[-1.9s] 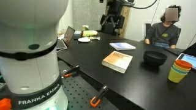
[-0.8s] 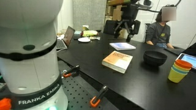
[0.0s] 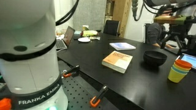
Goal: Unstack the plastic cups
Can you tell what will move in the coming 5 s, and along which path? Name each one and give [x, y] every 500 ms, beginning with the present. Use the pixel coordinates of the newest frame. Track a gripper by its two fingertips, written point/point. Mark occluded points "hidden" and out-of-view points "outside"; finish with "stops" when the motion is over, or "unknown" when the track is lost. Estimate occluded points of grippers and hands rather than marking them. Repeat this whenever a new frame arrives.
orange plastic cup: [181, 68] [181, 68] [181, 68] [182, 68] [182, 67] [183, 66] [187, 64] [190, 62] [189, 72] [187, 87] [187, 88]
black robot gripper: [162, 49]/[179, 54] [179, 58]/[195, 64] [184, 62]/[195, 68] [187, 64]/[194, 68] [188, 65]/[191, 67] [189, 66]/[191, 67] outside outside outside [193, 88]/[195, 89] [193, 84]/[195, 90]

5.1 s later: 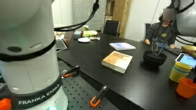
yellow plastic cup: [182, 70] [182, 70] [182, 70] [182, 70] [182, 69] [182, 68] [181, 66] [183, 67] [183, 60] [180, 55] [165, 57]
blue plastic cup: [180, 72] [180, 72] [180, 72] [180, 72] [180, 72] [180, 71] [180, 69] [183, 70] [183, 64] [179, 59] [164, 60]
yellow plastic cup: [179, 75] [179, 75] [179, 75] [179, 75] [178, 75] [178, 73] [178, 72] [181, 75] [182, 75] stops
black robot gripper: [193, 84]/[195, 90] [193, 62]/[195, 68] [189, 65]/[195, 69] [187, 67]/[194, 71] [186, 67]/[190, 72] [184, 68]/[186, 70] [185, 66]/[186, 67] [188, 67]/[190, 68] [188, 60]/[189, 61] [184, 55]/[186, 56] [167, 57]/[169, 58]

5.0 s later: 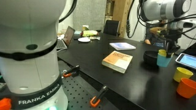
yellow plastic cup: [165, 57] [162, 62] [160, 68] [160, 68] [160, 68] [160, 68] [160, 67] [164, 63] [165, 62] [164, 64] [164, 70]
blue plastic cup: [164, 60] [161, 66] [159, 72] [159, 72] [159, 72] [159, 71] [159, 71] [160, 70] stops
black robot gripper: [167, 57]/[169, 58] [165, 63]/[166, 64] [162, 69]/[164, 71] [161, 66]/[166, 71] [161, 66]/[166, 71] [162, 67]/[165, 69] [163, 67]/[164, 68] [166, 62]/[168, 63] [167, 61]/[169, 62] [167, 63]/[169, 64] [166, 70]/[168, 71]

